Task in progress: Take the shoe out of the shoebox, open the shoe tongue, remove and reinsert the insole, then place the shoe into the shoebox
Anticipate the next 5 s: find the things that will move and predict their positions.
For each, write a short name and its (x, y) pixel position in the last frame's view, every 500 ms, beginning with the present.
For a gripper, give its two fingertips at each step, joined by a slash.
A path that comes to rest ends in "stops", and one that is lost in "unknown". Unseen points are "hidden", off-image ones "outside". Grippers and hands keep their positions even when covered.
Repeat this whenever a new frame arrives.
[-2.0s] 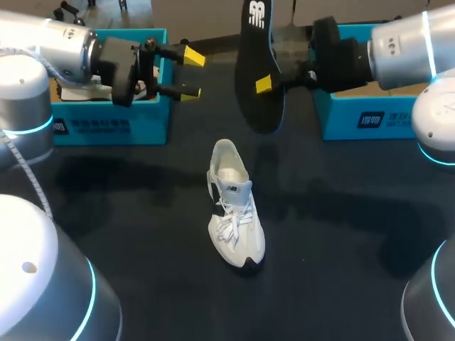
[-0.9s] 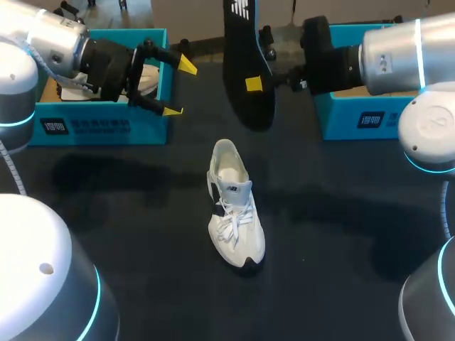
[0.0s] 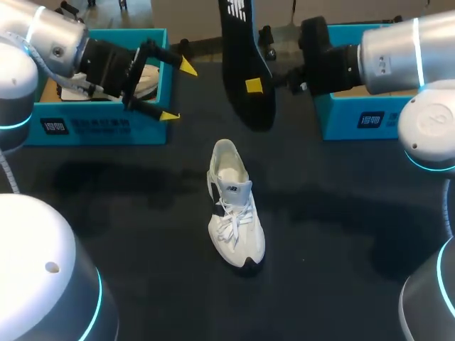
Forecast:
black insole with white logo: (245, 57) (238, 63) (231, 72) (230, 71) (230, 71) (225, 78) (221, 84) (216, 91) (214, 102) (214, 104) (218, 101)
robot's left gripper: (195, 76)/(179, 114) (195, 98)/(180, 136) (193, 108)/(179, 145) (195, 108)/(181, 145) (194, 112)/(180, 149) (195, 130)/(183, 164) (204, 144)/(194, 177) (199, 142)/(192, 174) stops
robot's right gripper: (247, 87)/(248, 87) (242, 92)/(243, 91) (235, 103)/(236, 102) (234, 101)/(234, 101) (234, 101)/(234, 101) (232, 108)/(232, 107) (219, 111)/(219, 110) (217, 119)/(218, 118) (215, 131)/(215, 131) (215, 132)/(215, 131) (225, 119)/(225, 119)

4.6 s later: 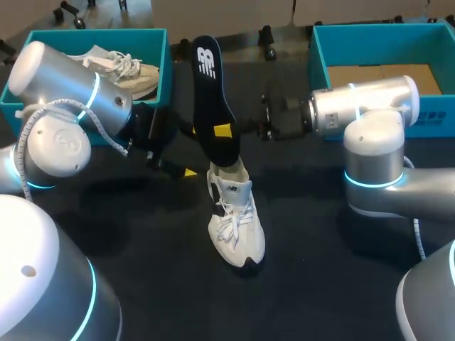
black insole with white logo: (214, 104) (219, 100) (224, 95) (226, 94) (219, 106) (221, 114) (224, 121) (225, 128) (225, 139) (227, 139) (229, 139)
robot's right gripper: (215, 132)/(215, 131) (232, 116)/(232, 115) (233, 112)/(233, 112) (226, 120)/(226, 120) (217, 131)/(217, 130) (220, 139)/(220, 139) (223, 145)/(223, 144) (223, 153)/(223, 153) (223, 164)/(223, 163) (222, 166)/(223, 166) (224, 160)/(225, 158)

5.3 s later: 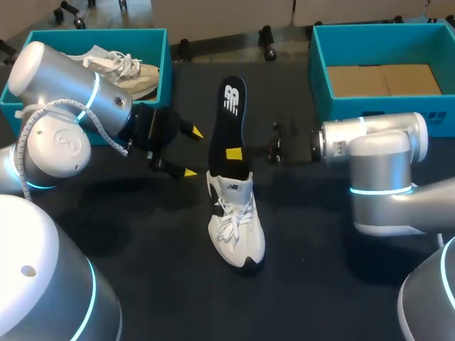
black insole with white logo: (230, 139) (227, 145) (229, 148) (230, 151) (231, 154) (226, 164) (225, 169) (227, 170) (229, 171) (228, 178) (229, 178)
robot's right gripper: (227, 155)/(227, 154) (225, 161)/(225, 161) (222, 172)/(223, 172) (223, 163)/(224, 162) (226, 160)/(226, 159) (220, 170)/(221, 170) (219, 171)/(220, 171) (223, 160)/(224, 159) (225, 166)/(226, 166) (222, 176)/(223, 176) (225, 164)/(227, 163)

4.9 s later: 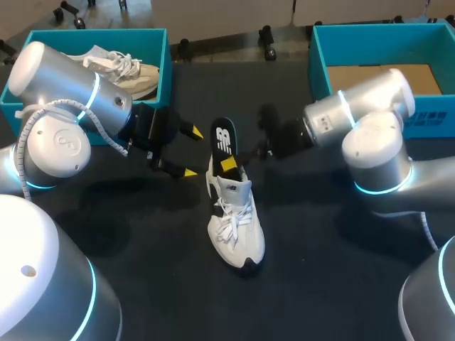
black insole with white logo: (228, 178) (230, 178) (227, 189) (229, 188) (230, 187) (228, 194) (228, 197) (229, 197) (229, 198) (231, 204) (232, 204)
robot's right gripper: (223, 167)/(225, 166) (230, 161)/(230, 161) (223, 175)/(224, 175) (228, 170)/(230, 169) (233, 158)/(233, 158) (229, 168)/(229, 168) (227, 174)/(227, 174) (224, 168)/(226, 168) (220, 169)/(220, 169) (222, 179)/(223, 179) (220, 171)/(222, 172)

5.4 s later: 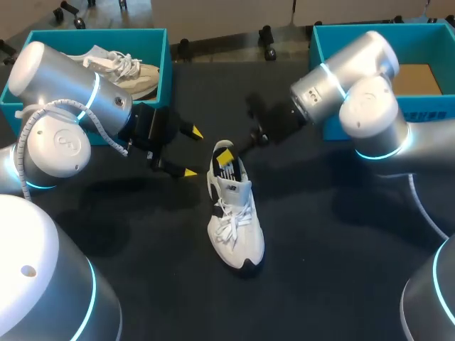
robot's left gripper: (199, 141)/(194, 173) (199, 141)/(194, 173) (199, 141)/(194, 173) (199, 141)/(194, 173) (199, 141)/(194, 173) (199, 141)/(194, 173) (200, 138)/(193, 171) (185, 119)/(173, 152) (161, 91)/(151, 125) (150, 78)/(139, 113) (145, 76)/(131, 109)
robot's right gripper: (220, 164)/(224, 163) (224, 156)/(225, 156) (218, 155)/(218, 155) (216, 153)/(219, 152) (220, 139)/(224, 138) (222, 119)/(227, 118) (235, 119)/(236, 119) (240, 123)/(240, 123) (241, 125)/(241, 125) (229, 143)/(229, 143) (227, 153)/(227, 153)

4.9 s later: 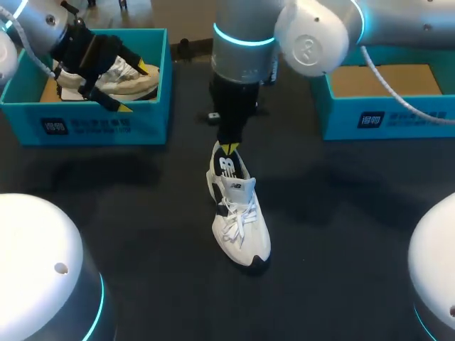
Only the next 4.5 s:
robot's right gripper: (227, 152)/(227, 152) (225, 152)/(225, 152) (226, 163)/(226, 163) (232, 178)/(232, 178) (235, 181)/(235, 181) (233, 178)/(233, 178) (232, 167)/(232, 167) (228, 165)/(228, 165) (222, 163)/(222, 163) (224, 170)/(224, 170)

